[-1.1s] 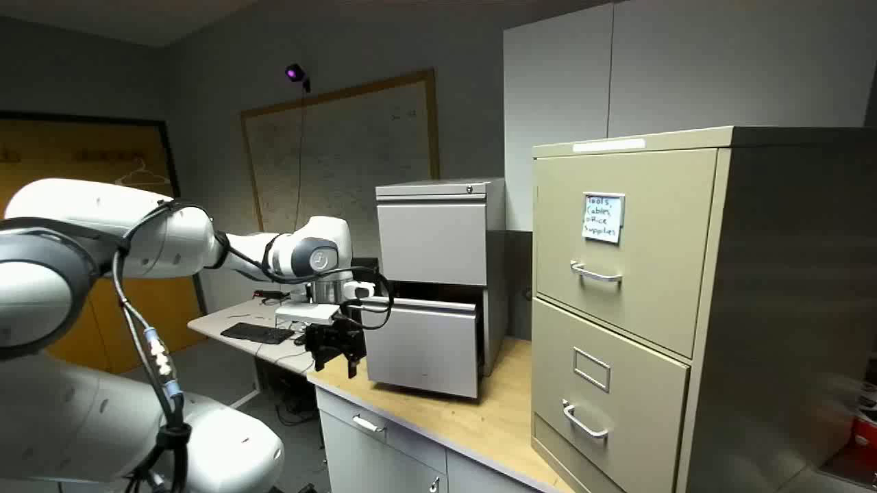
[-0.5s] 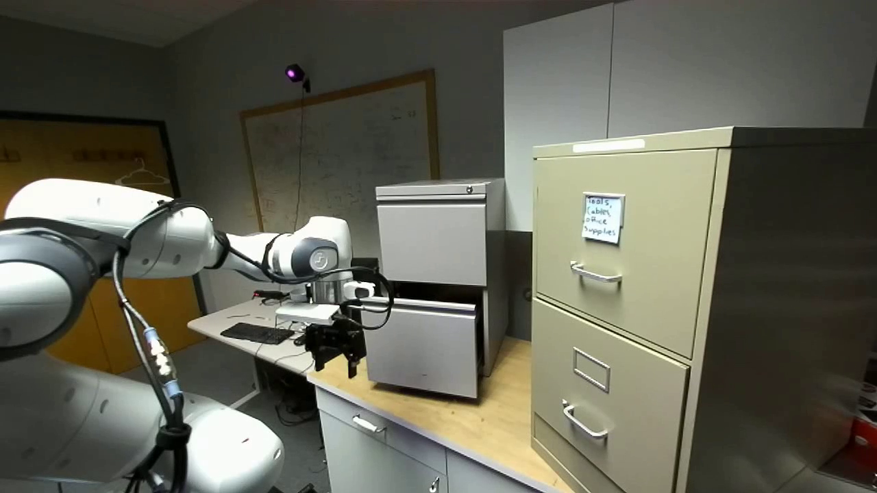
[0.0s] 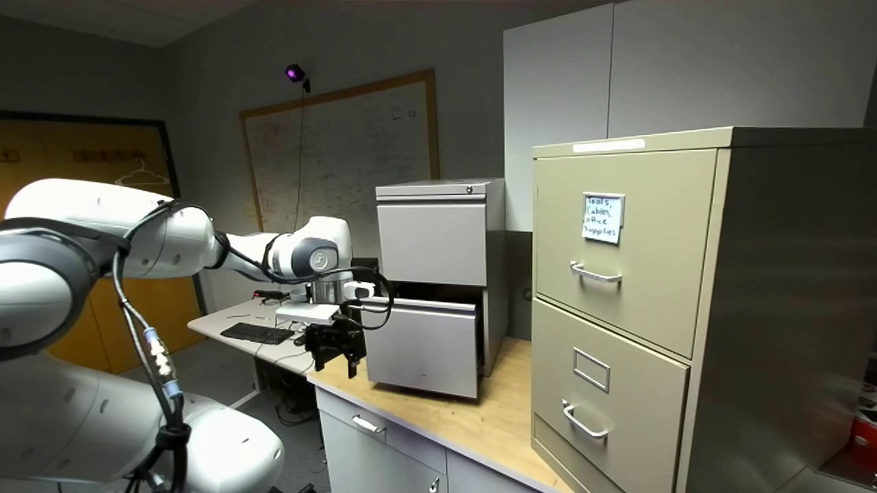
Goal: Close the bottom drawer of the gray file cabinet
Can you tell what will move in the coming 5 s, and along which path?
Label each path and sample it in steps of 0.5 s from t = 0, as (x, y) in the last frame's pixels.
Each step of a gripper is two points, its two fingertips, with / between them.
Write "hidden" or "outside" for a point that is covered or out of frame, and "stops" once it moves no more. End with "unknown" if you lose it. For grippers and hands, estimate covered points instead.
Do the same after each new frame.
gray file cabinet bottom drawer: (422, 346) (422, 346) (422, 346) (422, 346) (422, 346) (422, 346) (422, 346) (424, 343) (429, 336) (433, 331) (435, 329)
gripper: (353, 377)/(322, 371) (353, 377)/(322, 371) (358, 371)/(328, 366) (380, 354)/(352, 349) (398, 331)/(385, 329) (404, 315)/(404, 315) (410, 312)/(410, 312) (411, 310)/(410, 310) (417, 303)/(417, 303) (420, 297)/(420, 297) (424, 293)/(424, 293)

